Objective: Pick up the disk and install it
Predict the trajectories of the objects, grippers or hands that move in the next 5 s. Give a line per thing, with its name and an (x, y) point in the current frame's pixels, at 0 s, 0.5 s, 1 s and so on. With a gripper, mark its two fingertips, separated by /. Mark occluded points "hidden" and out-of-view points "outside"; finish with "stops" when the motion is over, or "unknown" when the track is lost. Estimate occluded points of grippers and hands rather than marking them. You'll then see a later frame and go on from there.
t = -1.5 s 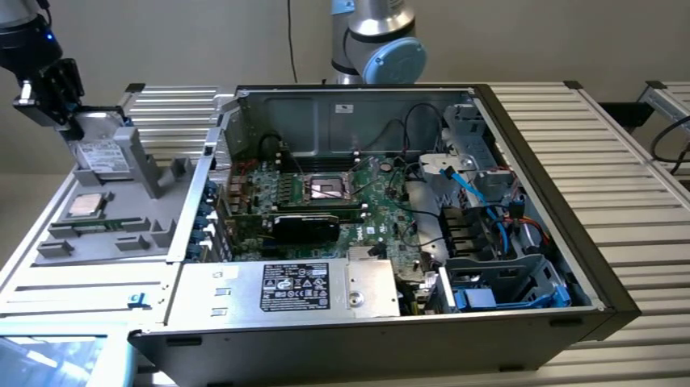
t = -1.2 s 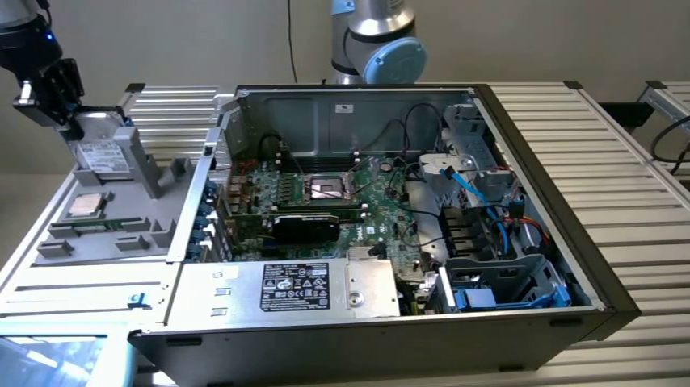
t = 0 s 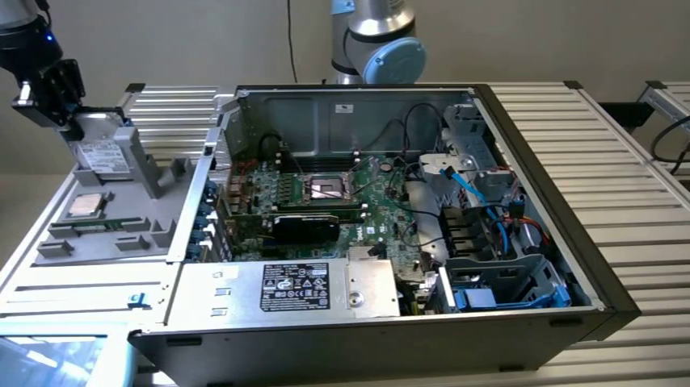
hard disk in blue caddy: (103, 144) (103, 144) (103, 144) (103, 143) (102, 143) (102, 142) (100, 139) (98, 138) (95, 134) (88, 133) (78, 133)
black two-finger gripper: (73, 141)/(78, 133) (73, 140)/(77, 133) (73, 140)/(77, 132) (73, 139)/(77, 132) (72, 139)/(77, 131) (71, 137)/(76, 130) (70, 134)/(74, 127) (69, 132)/(73, 125) (66, 128)/(70, 120) (63, 123)/(67, 116) (60, 119)/(65, 112)

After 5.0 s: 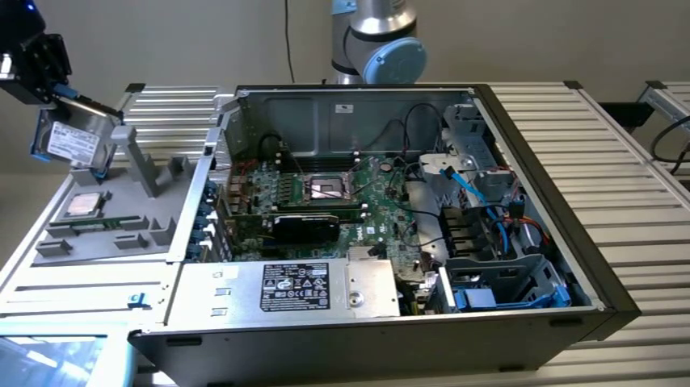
hard disk in blue caddy: (78, 133) (75, 128) (72, 123) (70, 117) (68, 111) (67, 104) (66, 96) (68, 88) (69, 80) (71, 73) (76, 64)
black two-finger gripper: (60, 119)/(65, 112) (57, 113)/(62, 106) (54, 108)/(59, 100) (52, 101)/(56, 94) (49, 94)/(54, 87) (48, 86)/(53, 78) (48, 78)/(52, 70) (49, 68)/(54, 60) (51, 58)/(55, 50) (53, 48)/(57, 41) (58, 38)/(63, 30)

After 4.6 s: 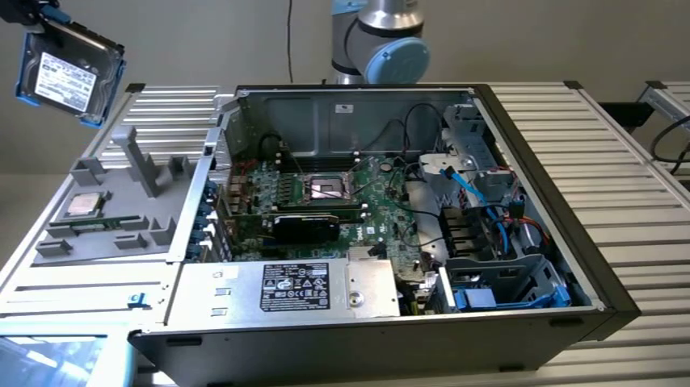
hard disk in blue caddy: (71, 71) (77, 62) (83, 53) (89, 45) (96, 39) (103, 34) (110, 31) (114, 28) (118, 27) (123, 27) (129, 28)
black two-finger gripper: (53, 46)/(57, 39) (60, 35)/(64, 28) (66, 25)/(71, 17) (74, 16)/(78, 8) (82, 8)/(87, 3) (87, 4)/(92, 0) outside outside outside outside outside

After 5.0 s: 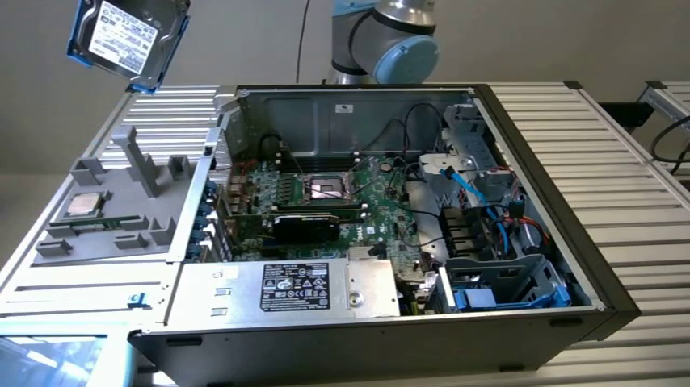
hard disk in blue caddy: (129, 28) (136, 28) (144, 28) (151, 29) (157, 29) (163, 30) (167, 30) (172, 30) (180, 30) (194, 30) (205, 30)

